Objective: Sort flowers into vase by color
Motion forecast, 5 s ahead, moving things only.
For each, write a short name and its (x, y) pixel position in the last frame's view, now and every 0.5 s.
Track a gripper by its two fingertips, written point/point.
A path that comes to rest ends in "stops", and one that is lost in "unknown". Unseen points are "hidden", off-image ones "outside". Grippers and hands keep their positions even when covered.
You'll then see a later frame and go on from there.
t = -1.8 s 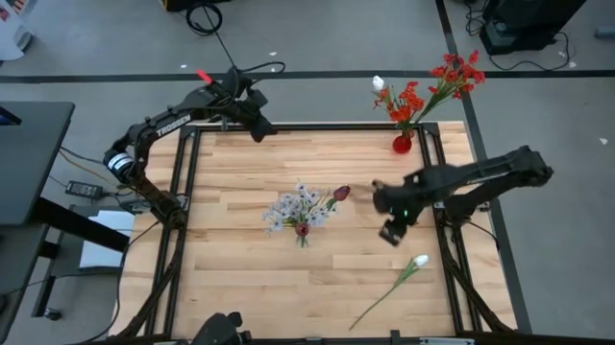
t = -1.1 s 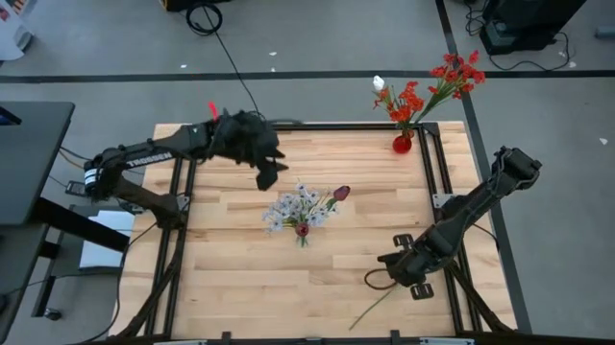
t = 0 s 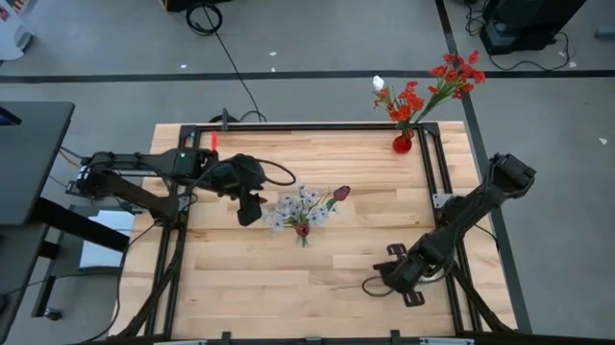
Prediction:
white tulip: (391, 278) (384, 265) (365, 216) (350, 186) (337, 168) (324, 150) (312, 121) (301, 89) (306, 82) (310, 86) (328, 88)
robot's left gripper: (263, 188)/(266, 200) (260, 166)/(264, 179) (262, 141)/(265, 154) (294, 120)/(294, 134) (313, 118)/(312, 131) (320, 117)/(320, 126) (315, 113)/(315, 113) (301, 97)/(301, 97) (311, 107)/(311, 107) (313, 112)/(313, 112) (305, 102)/(307, 106)
robot's right gripper: (395, 286)/(395, 285) (381, 265)/(381, 265) (362, 216)/(363, 216) (341, 162)/(341, 163) (331, 142)/(331, 143) (315, 134)/(315, 135) (318, 122)/(317, 127) (344, 91)/(344, 84) (317, 99)/(319, 92) (300, 98)/(301, 91) (318, 90)/(319, 89)

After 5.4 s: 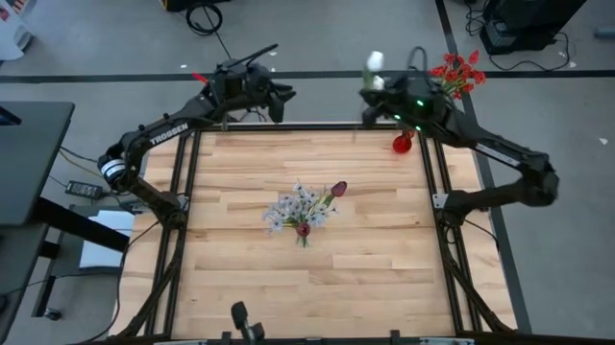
white tulip: (370, 88) (416, 103) (428, 102) (429, 100) (423, 104) (417, 110) (411, 109) stops
robot's left gripper: (292, 88)/(295, 93) (288, 86)/(292, 90) (288, 86)/(292, 90) (288, 86)/(292, 90) (288, 86)/(292, 90) (284, 85)/(288, 89) (266, 87)/(270, 91) (264, 111)/(264, 112) (259, 145)/(259, 145) (257, 195)/(257, 195) (259, 195)/(259, 195)
robot's right gripper: (359, 92)/(360, 91) (417, 101)/(418, 101) (427, 96)/(428, 96) (426, 96)/(428, 95) (425, 102)/(428, 102) (413, 119)/(420, 120) (404, 131)/(410, 131) (366, 135)/(366, 134) (384, 179)/(384, 179) (395, 194)/(395, 194) (402, 191)/(402, 191)

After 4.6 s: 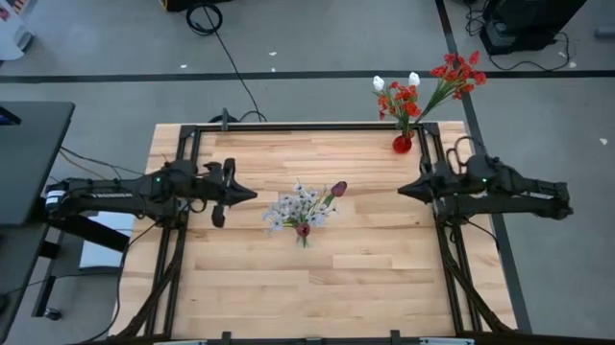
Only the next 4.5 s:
robot's left gripper: (257, 195)/(257, 195) (256, 191)/(256, 191) (243, 202)/(243, 202) stops
robot's right gripper: (398, 192)/(398, 192) (401, 193)/(401, 193) (399, 193)/(399, 193) (390, 196)/(390, 196) (384, 206)/(384, 206) stops

